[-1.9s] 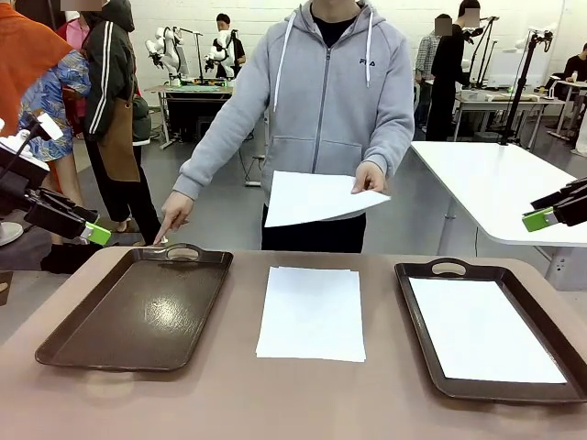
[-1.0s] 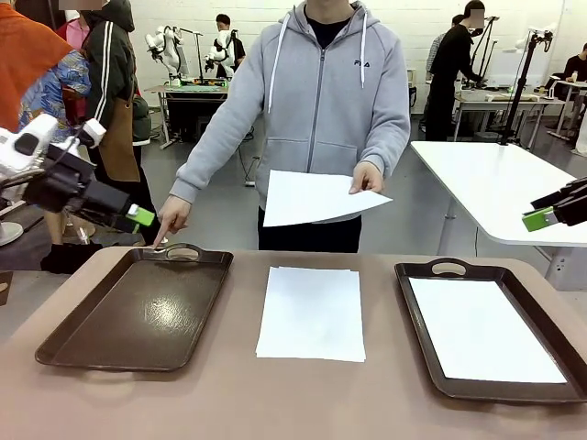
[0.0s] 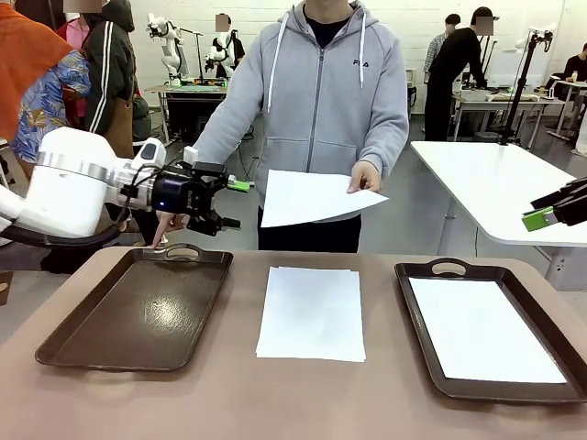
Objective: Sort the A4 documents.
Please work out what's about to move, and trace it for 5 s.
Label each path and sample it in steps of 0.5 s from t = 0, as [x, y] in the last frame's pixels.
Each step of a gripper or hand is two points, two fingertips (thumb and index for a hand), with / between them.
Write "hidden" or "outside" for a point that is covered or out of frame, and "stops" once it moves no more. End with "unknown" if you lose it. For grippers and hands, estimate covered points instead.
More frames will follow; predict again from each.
white A4 sheet: [316, 196] [318, 199] [318, 201] [318, 201] [317, 201] [317, 203] [316, 213] [297, 220] [298, 222] [288, 218] [233, 234]
hand on the right: [349, 192]/[365, 196] [350, 192]/[367, 197] [350, 194]/[367, 198] [350, 194]/[367, 198] [350, 194]/[367, 198] [352, 194]/[366, 200] [362, 197]/[365, 207] [345, 236]/[352, 242] [369, 249]/[375, 253] stops
robot's left gripper: [251, 192]/[245, 226] [280, 188]/[279, 226] [290, 189]/[290, 228] [295, 197]/[295, 219] [294, 204]/[294, 207] [292, 206]/[292, 206] [291, 204]/[291, 205] [291, 205]/[291, 205] [291, 205]/[291, 205] [286, 203]/[286, 203] [214, 209]/[214, 209]

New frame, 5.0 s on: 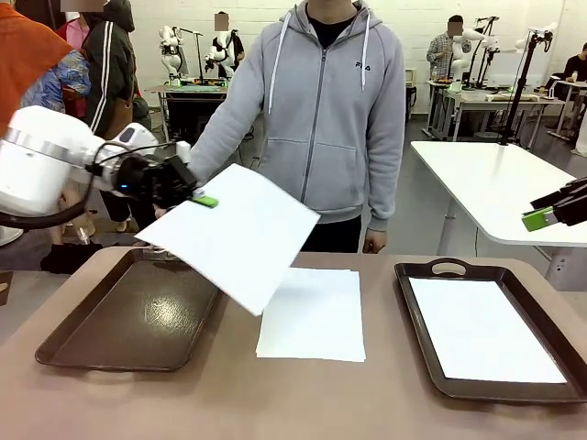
white A4 sheet: [233, 234] [196, 244] [184, 260] [179, 280] [173, 296] [165, 300] [157, 304] [155, 306] [154, 307] [151, 307] [149, 310]
hand on the left: [173, 231]/[150, 248] [173, 231]/[150, 248] [173, 231]/[150, 248] [174, 231]/[151, 248] [174, 230]/[151, 246] [172, 230]/[150, 246] [171, 229]/[150, 245] [170, 229]/[148, 245] [169, 229]/[147, 246] [168, 228]/[145, 246] [175, 214]/[160, 224]
robot's left gripper: [214, 209]/[214, 209] [174, 218]/[174, 219] [177, 237]/[177, 237] [176, 259]/[176, 259] [149, 279]/[148, 279] [144, 280]/[144, 280] [136, 289]/[136, 289] [134, 294]/[134, 294] [137, 292]/[129, 295] [140, 285]/[117, 294] [136, 280]/[104, 291]

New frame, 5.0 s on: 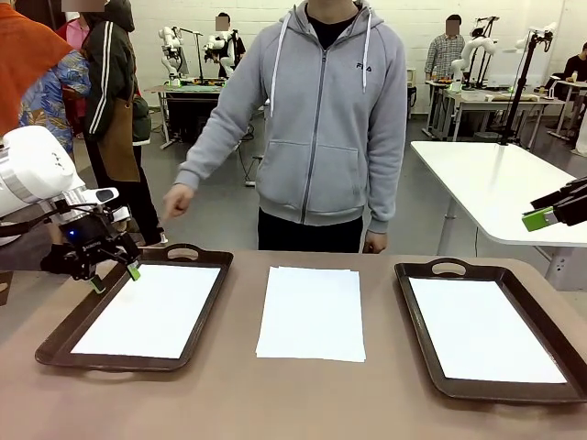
hand on the left: [175, 214]/[160, 224] [241, 236]/[238, 236] [240, 247]/[236, 248] [247, 248]/[243, 250] [246, 248]/[243, 250] [246, 248]/[242, 250] [246, 248]/[242, 250] [245, 248]/[242, 250] [245, 248]/[241, 250] [245, 248]/[241, 250] [249, 252]/[244, 253]
robot's left gripper: [136, 280]/[104, 291] [140, 275]/[107, 288] [138, 277]/[104, 289] [138, 277]/[104, 289] [138, 277]/[104, 289] [148, 226]/[115, 230] [118, 161]/[100, 170] [121, 165]/[109, 169] [104, 167]/[91, 158] [94, 183]/[85, 175] [97, 179]/[88, 173]

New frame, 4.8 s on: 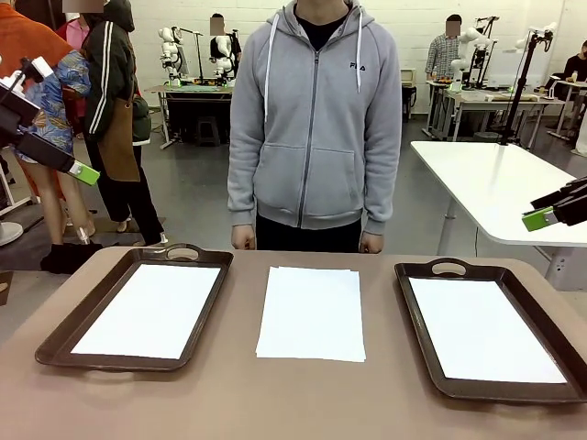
white A4 sheet: [310, 313] [306, 310] [302, 308] [316, 243] [321, 227] [321, 216] [311, 209] [310, 201] [312, 197] [316, 196] [319, 198]
hand on the left: [245, 248]/[241, 250] [255, 256]/[248, 256] [266, 264]/[255, 262] [283, 220]/[268, 222] [289, 209]/[272, 209] [291, 201]/[274, 203] [287, 200]/[270, 204] [239, 218]/[225, 224] [204, 226]/[183, 236] [193, 228]/[166, 241] [191, 230]/[164, 244]
hand on the right: [360, 250]/[368, 253] [354, 250]/[359, 257] [348, 250]/[351, 261] [346, 222]/[356, 232] [349, 212]/[361, 219] [351, 206]/[364, 212] [348, 206]/[360, 212] [351, 203]/[359, 211] [356, 201]/[362, 209] [361, 200]/[366, 207] [360, 198]/[367, 206]

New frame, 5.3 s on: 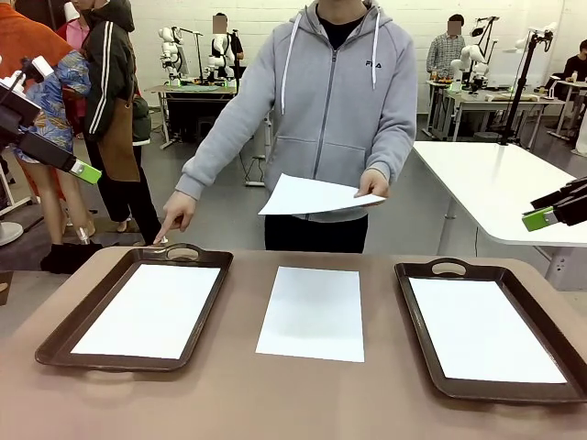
white A4 sheet: [316, 197] [310, 197] [306, 196] [305, 194] [303, 192] [302, 192] [301, 194] [301, 196] [305, 197] [308, 198] [303, 206]
hand on the right: [355, 196]/[364, 203] [349, 196]/[363, 201] [346, 195]/[360, 200] [345, 194]/[360, 199] [343, 193]/[359, 197] [342, 192]/[358, 197] [342, 193]/[358, 198] [343, 194]/[359, 199] [344, 195]/[359, 200] [345, 197]/[360, 200] [353, 208]/[362, 213]
robot's left gripper: [97, 179]/[89, 174] [123, 185]/[111, 191] [182, 175]/[169, 201] [228, 176]/[217, 208] [259, 173]/[250, 209] [276, 167]/[269, 205] [280, 172]/[274, 212] [284, 179]/[279, 212] [287, 187]/[285, 202] [286, 195]/[286, 196] [285, 195]/[285, 196]

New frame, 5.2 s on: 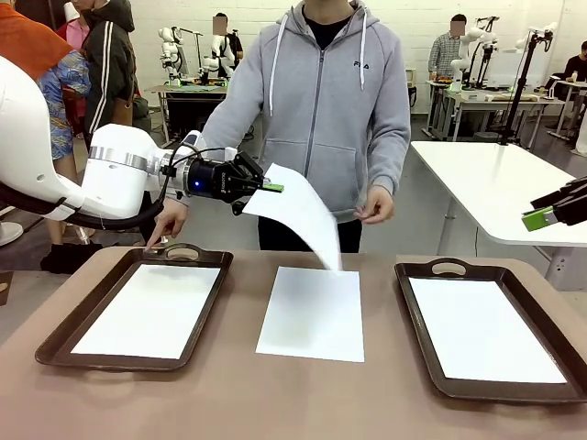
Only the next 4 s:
white A4 sheet: [299, 210] [288, 214] [289, 217] [280, 221] [231, 232] [190, 256] [176, 279] [165, 291] [154, 301]
hand on the right: [359, 215]/[363, 221] [355, 249]/[360, 252] stops
robot's left gripper: [284, 194]/[284, 194] [284, 195]/[284, 196] [284, 195]/[284, 196] [278, 202]/[278, 202] [226, 210]/[226, 211] [182, 230]/[182, 230] [172, 262]/[171, 262] [143, 272]/[143, 272] [134, 283]/[134, 283]

